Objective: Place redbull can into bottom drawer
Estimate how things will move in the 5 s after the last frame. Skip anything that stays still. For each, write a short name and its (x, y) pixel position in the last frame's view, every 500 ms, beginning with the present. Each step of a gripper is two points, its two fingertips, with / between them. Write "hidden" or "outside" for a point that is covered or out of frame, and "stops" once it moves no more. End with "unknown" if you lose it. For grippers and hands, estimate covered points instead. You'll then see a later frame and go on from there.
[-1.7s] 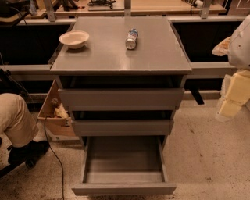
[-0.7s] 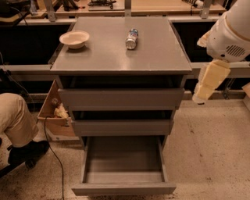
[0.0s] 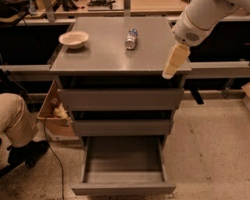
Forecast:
Red Bull can: (132, 39) (132, 39) (132, 39) (132, 39) (132, 39) (132, 39) (132, 39) (132, 39) (129, 38) (126, 38) (121, 36)
robot gripper with yellow fingers: (166, 76)/(173, 30) (158, 69)/(167, 28) (149, 65)/(159, 28) (139, 62)/(151, 30) (129, 60)/(143, 32) (126, 54)/(139, 29) (123, 48)/(135, 27) (118, 43)/(131, 25) (117, 42)/(127, 29) (118, 41)/(124, 33) (119, 38)/(122, 33)

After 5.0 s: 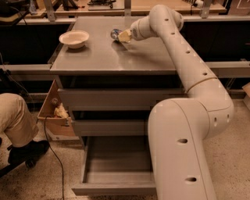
Red Bull can: (121, 36) (120, 36) (118, 40) (116, 46) (115, 51) (117, 56) (119, 66) (126, 82) (132, 98) (133, 104) (136, 112)
robot gripper with yellow fingers: (119, 38)/(122, 33) (120, 38)/(123, 33) (120, 42)/(122, 37) (120, 49)/(122, 42) (120, 54)/(122, 46) (122, 59)/(123, 52) (125, 69)/(125, 61) (132, 85)/(132, 77) (138, 101)/(137, 92) (139, 107)/(139, 99) (142, 115)/(141, 106)

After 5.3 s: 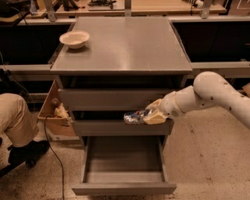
Red Bull can: (138, 117) (141, 130) (142, 142) (141, 149) (139, 152) (138, 154) (137, 156) (136, 159) (134, 161) (132, 163) (131, 164)
robot gripper with yellow fingers: (144, 120)/(143, 111) (146, 133)/(145, 124) (147, 145)/(146, 137) (145, 152)/(145, 144) (144, 155)/(144, 148) (142, 157)/(142, 150) (140, 159)/(141, 152) (139, 163)/(140, 155) (137, 165)/(139, 157) (135, 167)/(138, 159) (134, 168)/(137, 161)

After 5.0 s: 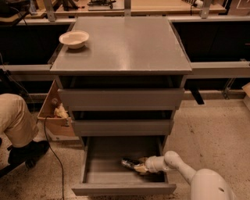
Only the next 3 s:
robot gripper with yellow fingers: (134, 168)/(137, 161) (134, 170)/(137, 162) (133, 173)/(137, 162) (135, 176)/(140, 161) (141, 176)/(148, 157) (147, 177)/(155, 154) (154, 173)/(163, 146)

